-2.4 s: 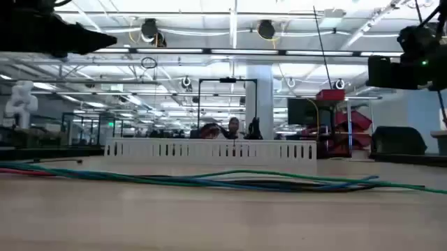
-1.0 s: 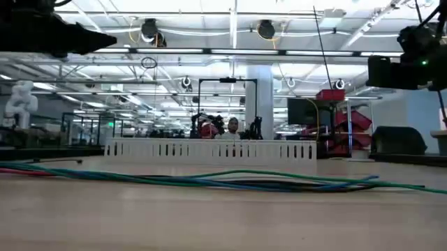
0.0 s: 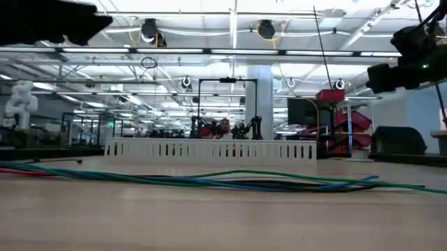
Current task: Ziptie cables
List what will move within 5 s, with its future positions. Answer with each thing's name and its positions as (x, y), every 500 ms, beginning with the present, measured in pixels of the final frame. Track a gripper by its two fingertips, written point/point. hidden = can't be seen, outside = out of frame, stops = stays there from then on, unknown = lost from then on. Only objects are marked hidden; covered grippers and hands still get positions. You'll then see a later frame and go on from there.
white slotted cable duct: (211, 152) (211, 152) (211, 152) (211, 152) (211, 152) (211, 152) (211, 152) (217, 152) (213, 138) (200, 149) (197, 152)
left gripper: (112, 20)/(97, 8) (112, 15)/(94, 1) (116, 40)/(106, 23) (127, 51)/(122, 33) (138, 60)/(138, 39) (151, 77)/(153, 60) (164, 108)/(166, 102) (152, 103)/(157, 99) (132, 91)/(141, 87) (80, 128)/(94, 126) (67, 145)/(79, 144)
right gripper: (366, 85)/(370, 84) (359, 86)/(365, 77) (345, 56)/(348, 47) (326, 63)/(326, 54) (305, 78)/(303, 72) (286, 102)/(283, 97) (268, 138)/(266, 133) (271, 157)/(270, 152) (258, 133)/(260, 129) (244, 108)/(243, 105) (245, 106)/(243, 103)

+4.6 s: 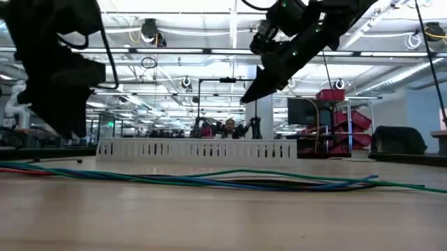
black zip tie: (40, 161) (42, 161) (43, 162) (45, 162) (65, 148) (85, 135) (82, 140) (79, 141) (78, 155) (75, 153) (72, 159)
left gripper: (68, 138)/(82, 137) (67, 146)/(78, 145) (66, 155)/(74, 154) (65, 163)/(69, 162) (96, 128)/(99, 126) (127, 92)/(129, 90) (128, 93)/(131, 90) (130, 84)/(133, 80) (126, 111)/(129, 107) (119, 116)/(121, 112) (115, 126)/(118, 121)
right gripper: (242, 104)/(240, 100) (245, 107)/(244, 103) (249, 109)/(247, 106) (253, 112)/(251, 109) (244, 97)/(242, 94) (235, 81)/(233, 78) (233, 77)/(230, 74) (216, 98)/(212, 93) (160, 97)/(156, 86) (111, 157)/(103, 148) (100, 183)/(92, 175)

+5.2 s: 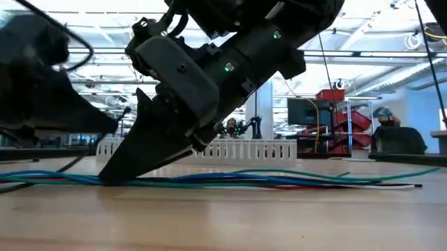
bundle of coloured cables: (203, 181) (201, 186) (201, 186) (201, 186) (201, 187) (201, 187) (201, 187) (200, 187) stops
black zip tie: (71, 163) (46, 144) (36, 128) (45, 129) (76, 142) (108, 155) (149, 165) (165, 169) (142, 161) (154, 163) (176, 168)
left gripper: (115, 131)/(117, 125) (92, 108)/(95, 100) (79, 101)/(82, 94) (84, 102)/(87, 96) (118, 95)/(121, 89) (153, 87)/(155, 83) (188, 90)/(191, 86) (192, 87)/(194, 84) (174, 67)/(177, 62) (185, 66)/(188, 61) (203, 71)/(206, 66)
right gripper: (105, 184)/(99, 177) (94, 119)/(87, 112) outside outside outside (280, 54)/(272, 46) (360, 80)/(349, 67) (425, 105)/(406, 90) outside outside outside

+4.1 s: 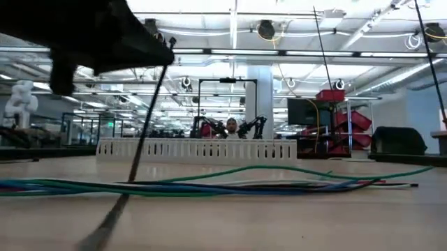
black zip tie: (136, 158) (159, 164) (181, 169) (203, 175) (227, 163) (240, 148) (238, 146) (265, 149) (253, 142) (220, 150) (221, 146)
left gripper: (170, 63)/(173, 57) (189, 67)/(191, 62) (207, 72)/(210, 67) (225, 77)/(228, 73) (242, 61)/(245, 57) (256, 46)/(260, 43) (255, 44)/(260, 41) (284, 57)/(289, 54) (298, 33)/(305, 31) (286, 21)/(293, 16) (282, 13)/(290, 9)

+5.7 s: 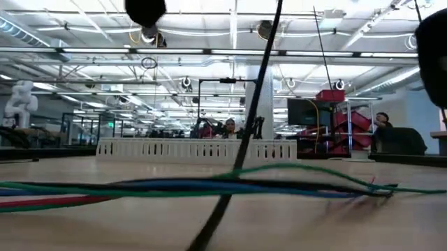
bundle of coloured cables: (203, 187) (204, 204) (204, 204) (204, 205) (204, 205) (204, 206) (204, 208) (204, 210) (204, 212) (205, 214) (205, 216)
black zip tie: (248, 132) (223, 135) (191, 137) (305, 142) (255, 132) (163, 139) (129, 143) (139, 144) (179, 148) (219, 152) (251, 155)
left gripper: (281, 0)/(288, 0) (267, 21)/(275, 17) (255, 8)/(263, 5) (393, 1)/(401, 1) (287, 23)/(294, 21) (198, 13)/(206, 9) (170, 29)/(177, 23) (177, 63)/(181, 52) (209, 66)/(214, 56) (242, 69)/(246, 60) (267, 71)/(272, 63)

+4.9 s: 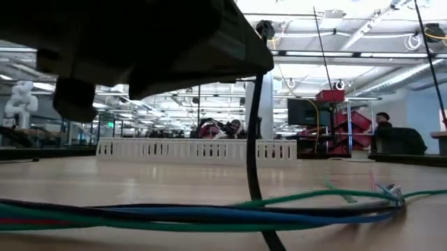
bundle of coloured cables: (205, 216) (205, 216) (205, 216) (206, 210) (216, 162) (224, 132) (221, 169) (222, 182) stops
black zip tie: (251, 155) (250, 155) (250, 155) (249, 155) (255, 127) (274, 109) (292, 139) (283, 134) (274, 124) (268, 124) (268, 124)
left gripper: (267, 71)/(272, 63) (266, 73)/(271, 64) (265, 75)/(269, 66) (258, 76)/(262, 67) (249, 59)/(253, 50) (239, 43)/(244, 35) (229, 80)/(234, 71) (235, 67)/(239, 58) (237, 60)/(241, 51) stops
right gripper: outside outside outside outside outside outside (363, 53)/(367, 43) (310, 37)/(315, 29) (290, 40)/(296, 33) (278, 52)/(284, 44) (281, 55)/(287, 46)

